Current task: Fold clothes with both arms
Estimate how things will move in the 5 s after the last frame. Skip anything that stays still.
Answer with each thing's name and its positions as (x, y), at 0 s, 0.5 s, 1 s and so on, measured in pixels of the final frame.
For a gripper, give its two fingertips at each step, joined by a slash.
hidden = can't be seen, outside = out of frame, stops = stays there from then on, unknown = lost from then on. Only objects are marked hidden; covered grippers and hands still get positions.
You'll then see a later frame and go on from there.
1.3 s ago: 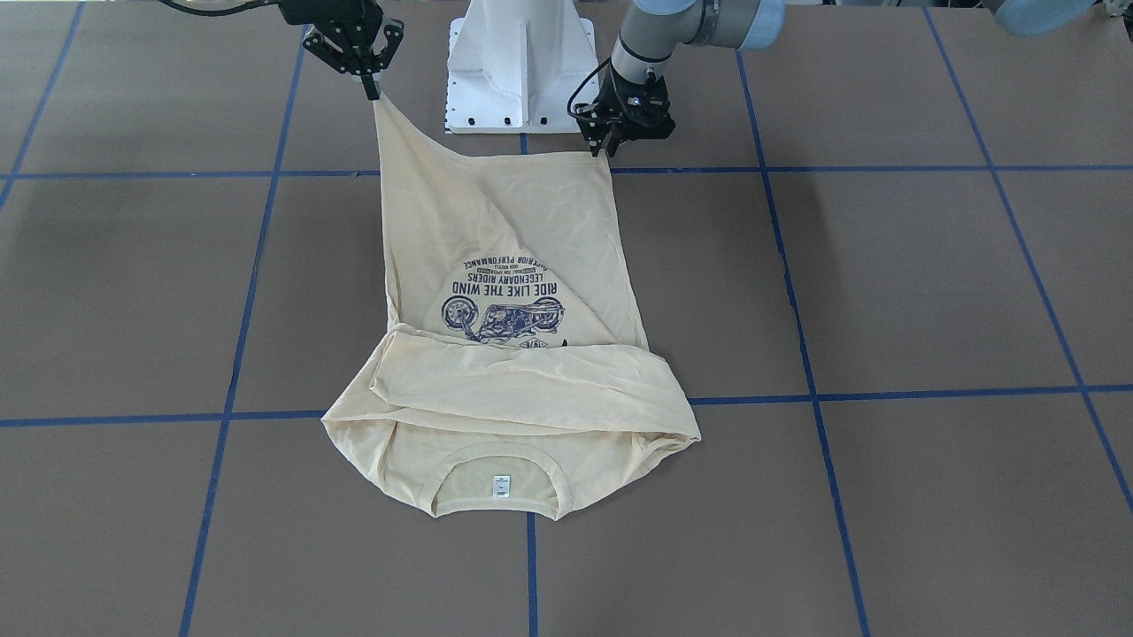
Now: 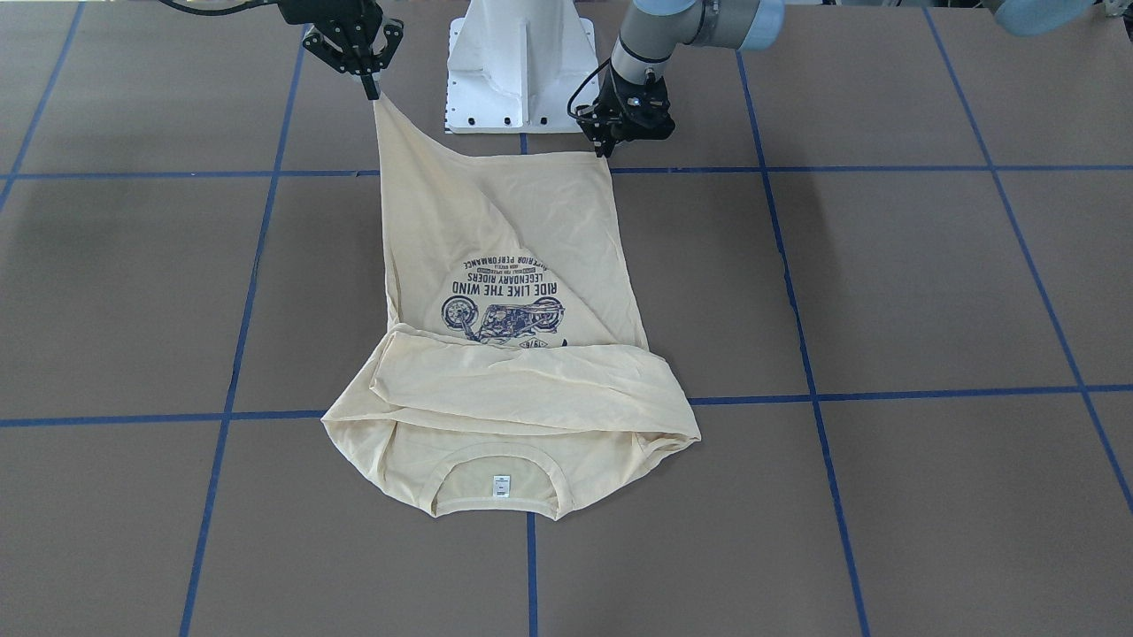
cream T-shirt: (506, 340) (509, 308) (512, 276) (515, 244) (518, 264) (521, 290) (524, 315) (522, 321) stops
robot's left gripper: (604, 156)/(596, 156) (597, 149)/(597, 149) (605, 84)/(605, 84) (627, 14)/(627, 14) (626, 33)/(626, 33) (631, 116)/(631, 116) (665, 174)/(664, 174) (675, 259)/(675, 259) (674, 346)/(674, 346) (677, 368)/(677, 368) (710, 333)/(666, 331)
robot's right gripper: (376, 98)/(376, 98) (376, 99)/(376, 99) (378, 89)/(378, 89) (389, 47)/(389, 47) (377, 65)/(377, 65) (389, 150)/(389, 150) (373, 230)/(373, 230) (363, 284)/(363, 284) (372, 344)/(372, 344) (361, 367)/(360, 367) (375, 361)/(318, 361)

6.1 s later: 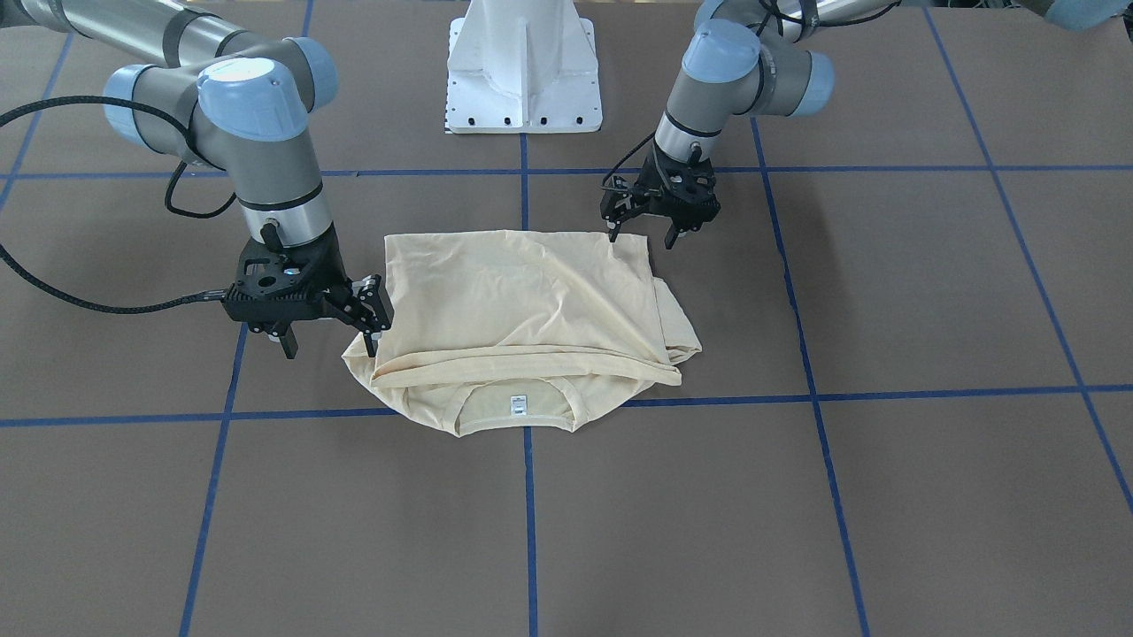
cream T-shirt: (522, 327) (525, 329) (529, 330) (543, 338) (614, 378) (655, 404) (662, 414) stops
robot's left gripper: (665, 248)/(612, 240) (645, 252)/(619, 248) (632, 247)/(632, 247) (681, 278)/(680, 277) (783, 393)/(783, 393) (781, 526)/(779, 525) (822, 513)/(768, 505) (839, 485)/(765, 472) stops
robot's right gripper: (372, 353)/(298, 355) (371, 353)/(298, 355) (371, 353)/(298, 354) (373, 352)/(299, 354) (376, 350)/(303, 352) (380, 348)/(308, 349) (440, 329)/(371, 330) (550, 339)/(486, 331) (570, 337)/(522, 329) (564, 341)/(525, 335) (570, 346)/(532, 340)

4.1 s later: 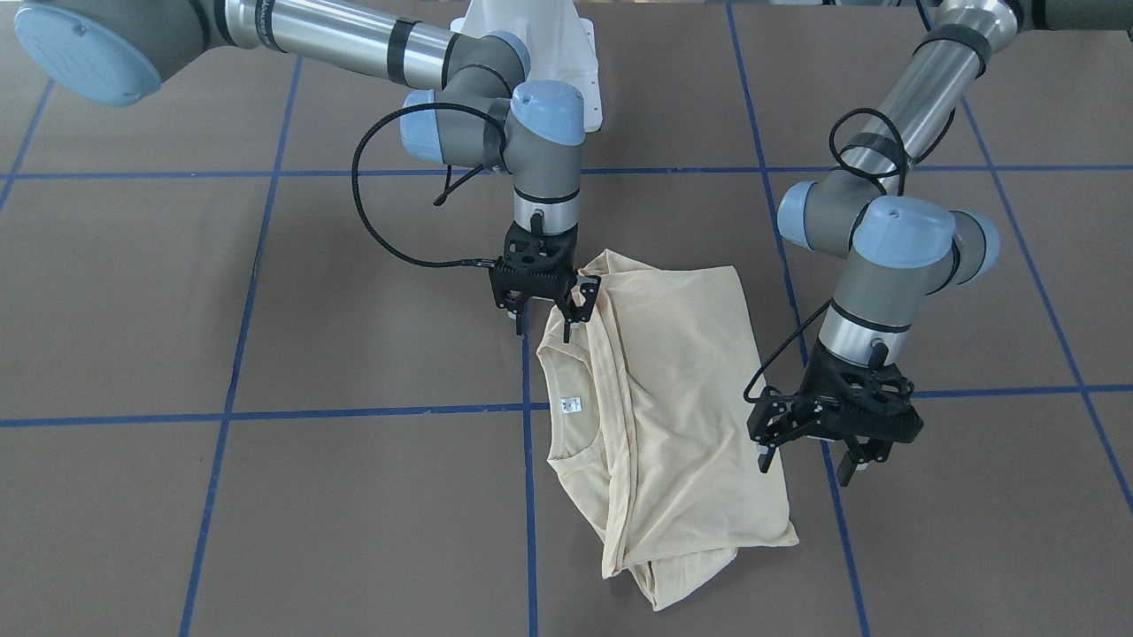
cream T-shirt: (664, 416) (664, 416) (664, 416) (659, 413) (629, 397) (600, 381) (572, 366) stops
robot's right gripper: (566, 339)/(523, 332) (566, 342)/(528, 336) (571, 347)/(534, 340) (568, 347)/(539, 342) (551, 344)/(550, 344) (490, 318)/(489, 318) (463, 280)/(462, 280) (483, 269)/(460, 270) (537, 276)/(476, 276) (548, 297)/(488, 293) (533, 301)/(476, 297)

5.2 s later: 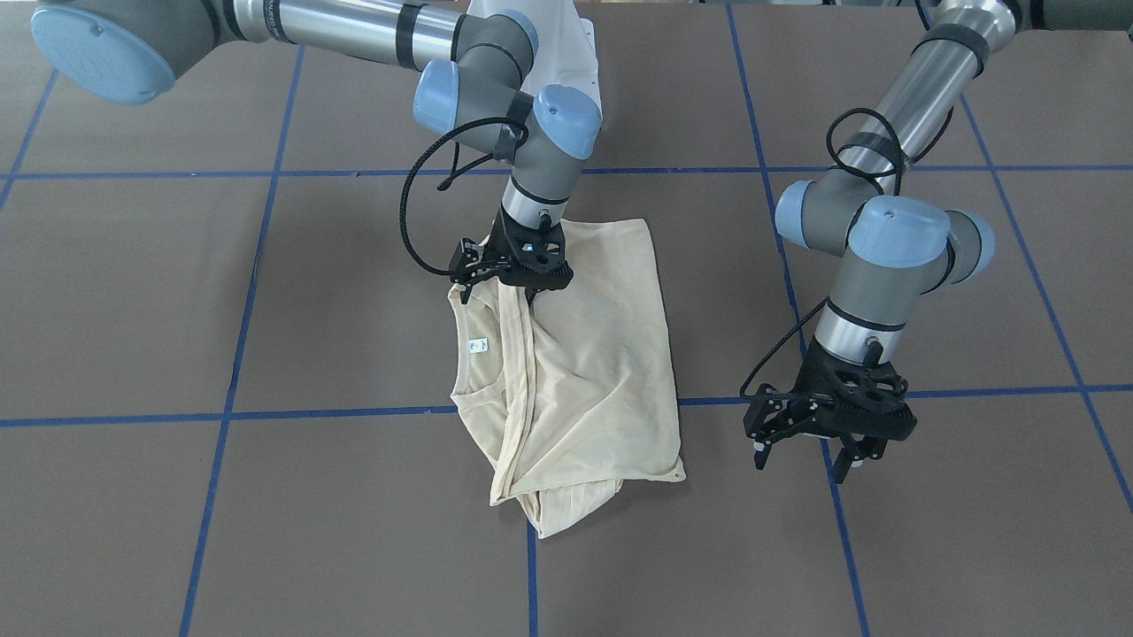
robot's left gripper: (832, 479)/(760, 466) (832, 479)/(759, 465) (830, 478)/(758, 465) (829, 478)/(757, 464) (828, 477)/(757, 464) (827, 477)/(755, 463) (828, 477)/(756, 464) (827, 477)/(756, 464) (827, 477)/(755, 463) (798, 457)/(729, 441) (732, 348)/(674, 330)
robot's right gripper: (523, 304)/(466, 301) (458, 313)/(399, 314) (413, 293)/(349, 296) (478, 312)/(412, 315) (525, 383)/(463, 386) (515, 397)/(489, 399) (510, 402)/(502, 402) (488, 401)/(487, 401) (464, 399)/(453, 400) (474, 383)/(408, 390) (428, 319)/(360, 327)

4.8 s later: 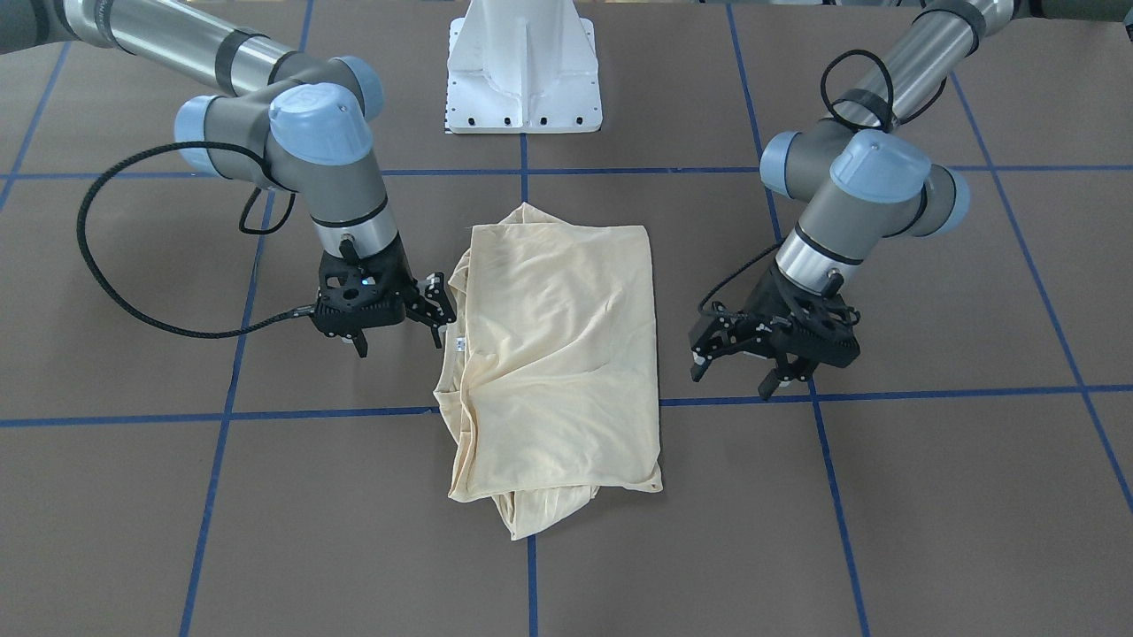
robot's left gripper: (758, 397)/(695, 380) (686, 281)/(634, 265) (652, 244)/(606, 233) (644, 244)/(609, 238) (647, 242)/(612, 237) (644, 241)/(611, 236) (624, 240)/(623, 240) stops
robot's right gripper: (438, 343)/(369, 352) (430, 298)/(363, 306) (431, 295)/(365, 303) (434, 294)/(368, 302) (434, 293)/(368, 301) (434, 293)/(368, 301) (437, 291)/(372, 298) (474, 267)/(417, 265) (489, 260)/(440, 255) (496, 260)/(458, 254) (494, 256)/(462, 252)

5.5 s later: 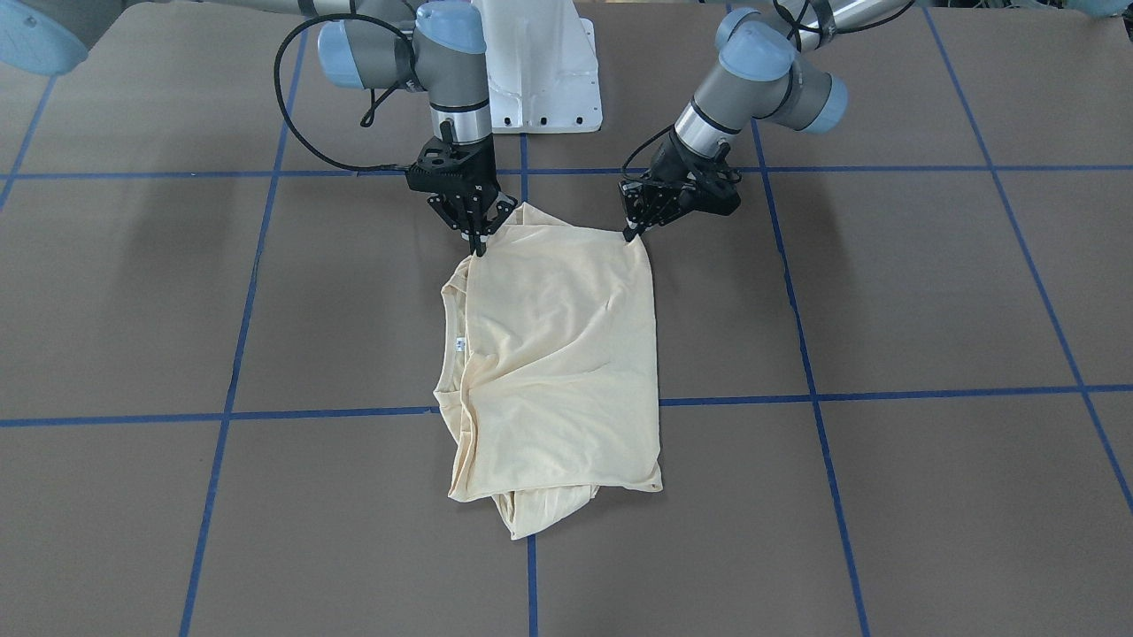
cream T-shirt: (552, 366) (552, 366) (552, 366) (552, 365) (552, 362) (546, 297) (541, 260) (541, 282) (540, 303) (543, 312) (546, 321)
robot's left gripper: (628, 241)/(626, 240) (627, 240)/(626, 240) (626, 240)/(625, 240) (625, 240)/(624, 240) (622, 232)/(620, 232) (628, 173)/(627, 173) (623, 125)/(622, 124) (603, 171)/(602, 171) (636, 235)/(635, 235) (645, 306)/(644, 306) (658, 336)/(648, 337)
robot's right gripper: (481, 255)/(478, 254) (482, 255)/(473, 254) (483, 257)/(467, 255) (476, 257)/(473, 257) (474, 245)/(473, 245) (471, 174)/(470, 174) (464, 150)/(462, 150) (456, 198)/(455, 198) (450, 246)/(448, 246) (457, 298)/(455, 298) (467, 356)/(464, 356)

